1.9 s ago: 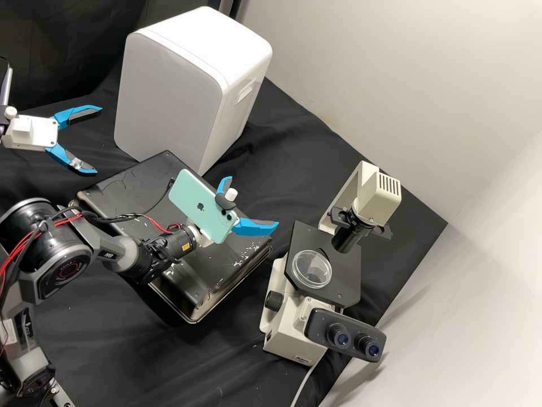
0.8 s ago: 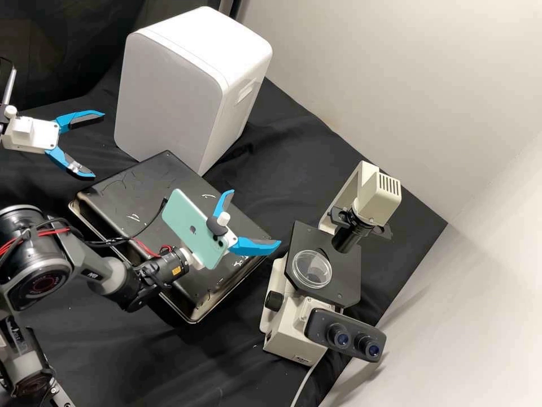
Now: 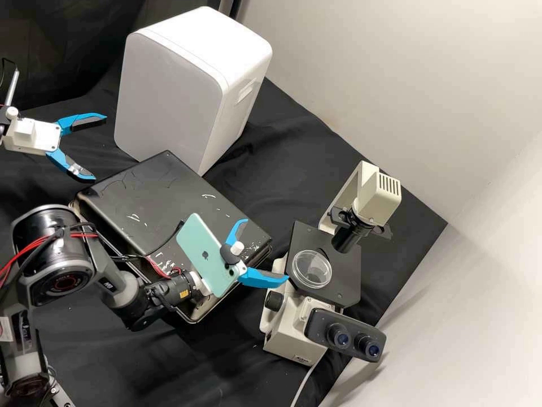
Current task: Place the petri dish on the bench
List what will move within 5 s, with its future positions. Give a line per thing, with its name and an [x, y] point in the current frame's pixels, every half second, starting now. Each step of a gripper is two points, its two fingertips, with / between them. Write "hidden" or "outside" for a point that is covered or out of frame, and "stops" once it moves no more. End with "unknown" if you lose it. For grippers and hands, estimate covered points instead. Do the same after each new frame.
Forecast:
right gripper: [248, 220]/[289, 276] [264, 226]/[303, 285] [275, 228]/[312, 289] [287, 232]/[323, 292] [290, 232]/[326, 292] [292, 233]/[327, 292] [288, 234]/[322, 293] [285, 234]/[320, 295] [293, 232]/[329, 297] [299, 230]/[333, 294] [301, 230]/[335, 292]

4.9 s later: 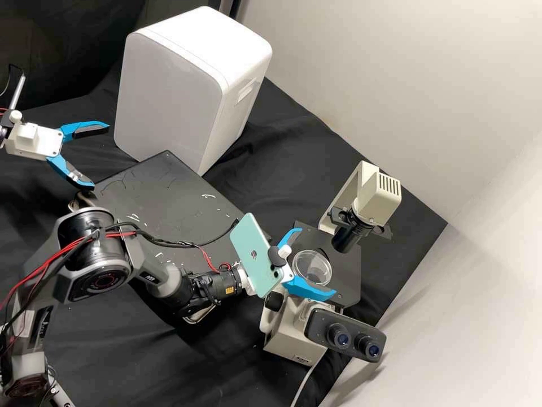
clear petri dish: [312, 269] [312, 269] [312, 269] [312, 269] [312, 269] [312, 269] [313, 270] [314, 271] [309, 268] [298, 264] [279, 260]
right gripper: [302, 229]/[336, 292] [298, 232]/[333, 292] [299, 233]/[334, 292] [302, 233]/[337, 292] [304, 233]/[338, 293] [310, 238]/[338, 291] [314, 241]/[338, 289] [315, 242]/[337, 287] [311, 239]/[333, 284] [300, 235]/[322, 281] [281, 231]/[304, 278]

